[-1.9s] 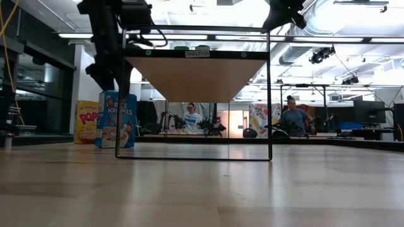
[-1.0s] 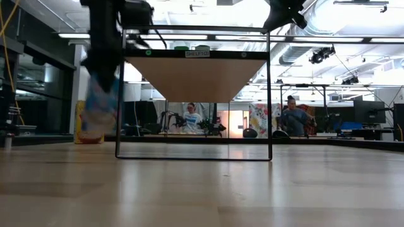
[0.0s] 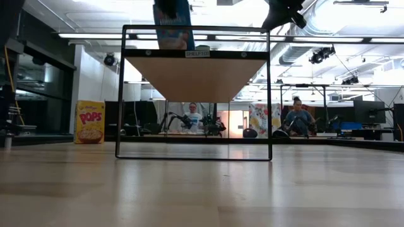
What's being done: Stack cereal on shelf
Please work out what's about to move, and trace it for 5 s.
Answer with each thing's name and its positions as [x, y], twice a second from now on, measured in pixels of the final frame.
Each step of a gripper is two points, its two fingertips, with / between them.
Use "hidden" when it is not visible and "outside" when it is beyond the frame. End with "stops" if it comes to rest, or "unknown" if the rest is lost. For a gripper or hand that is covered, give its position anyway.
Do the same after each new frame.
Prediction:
blue Rice Krispies cereal box: [174, 26] [179, 49] [179, 49] [179, 49] [179, 49] [174, 49] [175, 49] [175, 50] [173, 49] [172, 49] [176, 50]
robot's left gripper: [171, 24]/[171, 20] [176, 40]/[175, 34] [169, 28]/[170, 20] outside [149, 31]/[149, 31] [162, 44]/[162, 44] [157, 50]/[157, 50] [158, 55]/[158, 55] [155, 53]/[155, 53] [154, 51]/[154, 51] [162, 65]/[162, 65]
robot's right gripper: [260, 33]/[260, 33] [260, 33]/[260, 33] [260, 32]/[260, 32] [241, 20]/[241, 20] [217, 42]/[217, 42] [194, 53]/[194, 53] [194, 53]/[194, 54] [192, 50]/[192, 50] [193, 47]/[193, 47] [197, 56]/[197, 56] [193, 54]/[193, 54]

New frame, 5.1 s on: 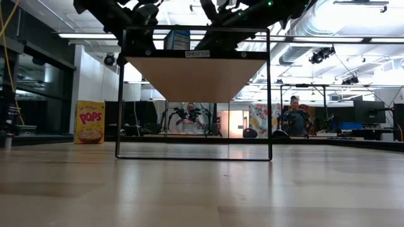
yellow Corn Pops cereal box: [90, 122] [90, 122] [90, 122] [90, 122] [90, 122] [90, 122] [90, 122] [90, 122] [90, 115] [96, 70] [126, 0]
robot's left gripper: [162, 65]/[162, 65] [166, 62]/[166, 62] [152, 57]/[152, 57] [122, 35]/[123, 34] [89, 79]/[98, 79] [91, 91]/[100, 94] [92, 101]/[100, 104] [87, 110]/[94, 112] [86, 111]/[91, 113] [95, 67]/[101, 66] outside
robot's right gripper: [191, 55]/[191, 55] [188, 52]/[188, 52] [200, 52]/[200, 52] [241, 31]/[241, 31] [246, 38]/[246, 38] stops

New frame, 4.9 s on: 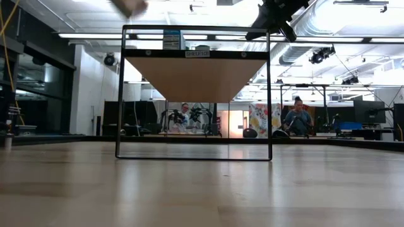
yellow Corn Pops cereal box: [126, 0] hidden [165, 3] [174, 18] [169, 31] [171, 32] [171, 32] [171, 32] [172, 31] [175, 31] [177, 30]
robot's left gripper: outside outside outside [175, 11]/[163, 6] [178, 11]/[162, 4] outside outside outside [146, 24]/[146, 24] [153, 36]/[153, 36] [166, 42]/[166, 42]
robot's right gripper: [246, 39]/[246, 39] [246, 39]/[246, 39] [246, 39]/[246, 39] [246, 39]/[246, 39] [247, 40]/[247, 40] [246, 39]/[246, 39] [233, 29]/[233, 29] [212, 25]/[212, 25] [198, 40]/[198, 40] [194, 38]/[194, 38] [191, 25]/[191, 25]

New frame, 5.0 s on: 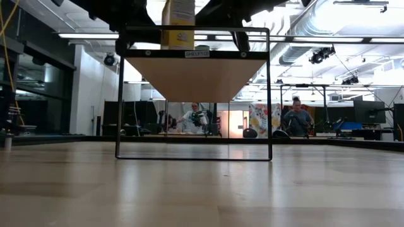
yellow Corn Pops cereal box: [177, 30] [178, 30] [172, 30] [166, 29] [160, 28] [158, 31] [163, 29] stops
robot's left gripper: [166, 42]/[166, 42] [160, 44]/[160, 44] [145, 23]/[145, 23] [161, 38]/[161, 38] [156, 29]/[156, 29] [161, 27]/[161, 27] [160, 32]/[160, 32] [160, 26]/[160, 26] [159, 31]/[159, 31] [158, 31]/[158, 31] [159, 35]/[159, 33]
robot's right gripper: [191, 25]/[191, 25] [190, 23]/[190, 23] [190, 22]/[190, 22] [187, 22]/[187, 22] [179, 34]/[179, 34] [178, 34]/[178, 34] [174, 22]/[174, 22] [177, 31]/[177, 31] stops

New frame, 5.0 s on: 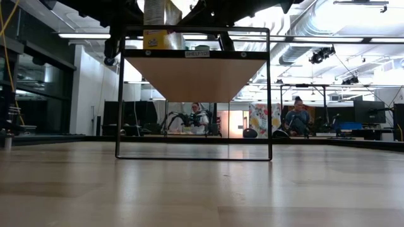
yellow Corn Pops cereal box: [163, 31] [165, 31] [168, 30] [171, 31] stops
robot's left gripper: [159, 35]/[159, 33] [158, 34]/[159, 30] [159, 33]/[159, 30] [158, 34]/[159, 31] [157, 35]/[159, 29] [145, 27]/[147, 15] [137, 11]/outside [136, 12]/[138, 1] [136, 12]/[137, 1] [137, 14]/[138, 4] [137, 15]/[138, 4]
robot's right gripper: [176, 30]/[176, 30] [177, 33]/[177, 33] [180, 28]/[180, 28] [183, 32]/[183, 32] [182, 29]/[184, 35] [195, 32]/[198, 39] [247, 24]/[251, 33] outside/[400, 8] outside outside outside

